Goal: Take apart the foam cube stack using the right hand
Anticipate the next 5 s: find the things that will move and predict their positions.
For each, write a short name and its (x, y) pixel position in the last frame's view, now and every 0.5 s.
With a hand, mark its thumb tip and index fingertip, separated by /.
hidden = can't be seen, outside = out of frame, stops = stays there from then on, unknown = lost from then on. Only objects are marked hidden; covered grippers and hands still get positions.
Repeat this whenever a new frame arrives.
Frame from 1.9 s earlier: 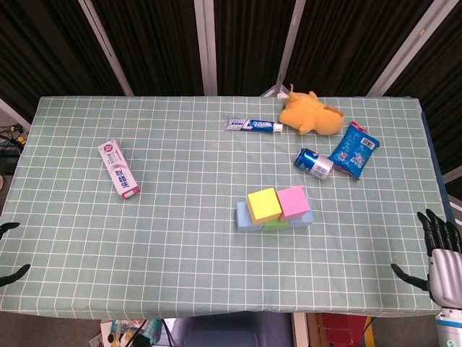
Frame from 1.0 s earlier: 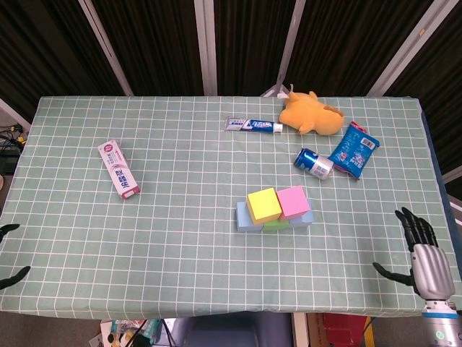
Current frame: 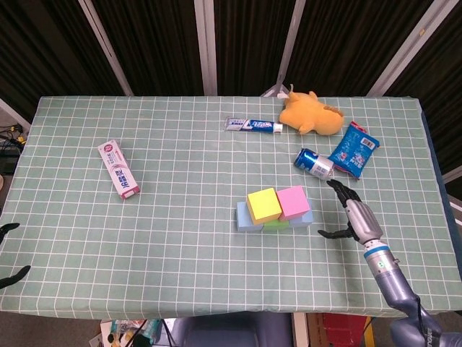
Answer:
yellow foam cube: (263, 206) (263, 206) (263, 206) (262, 206) (240, 205) (207, 214) (204, 195) (204, 189) stops
pink foam cube: (292, 203) (292, 203) (292, 203) (290, 204) (270, 202) (257, 206) stops
green foam cube: (275, 216) (275, 216) (275, 216) (273, 217) (258, 217) stops
light blue foam cube: (250, 217) (250, 217) (250, 217) (248, 216) (232, 215) stops
light blue foam cube: (300, 213) (300, 213) (300, 213) (298, 215) (286, 213) (286, 194) (299, 183) (320, 179) (340, 187) (347, 195) (350, 197)
right robot hand: (318, 231)/(327, 181) (307, 229)/(314, 181) (298, 228)/(303, 181) (292, 229)/(297, 182) (281, 226)/(286, 177) (281, 208)/(287, 157) (293, 197)/(301, 149) (314, 193)/(325, 146) (334, 200)/(346, 154) (336, 208)/(349, 161) (322, 226)/(329, 176)

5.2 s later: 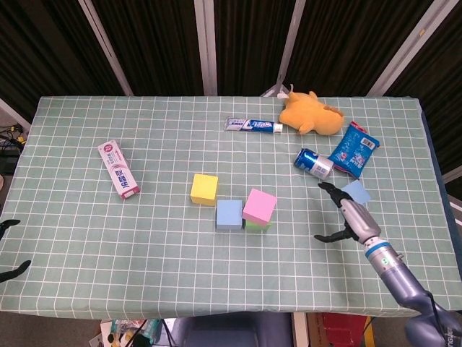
pink foam cube: (259, 207) (259, 207) (259, 207) (259, 207) (260, 205) (265, 200) (290, 194) (304, 183) (270, 177) (257, 162) (256, 158)
green foam cube: (258, 216) (258, 216) (258, 216) (258, 216) (258, 216) (261, 213) (283, 204) (312, 189) (313, 175) (340, 170) (344, 208)
right robot hand: (315, 236)/(318, 184) (292, 241)/(299, 191) (280, 235)/(290, 187) (268, 233)/(277, 187) (261, 228)/(273, 186) (264, 222)/(279, 191) (287, 215)/(304, 185) (315, 202)/(331, 171) (316, 188)/(323, 157) (340, 185)/(352, 155) (346, 224)/(356, 192)

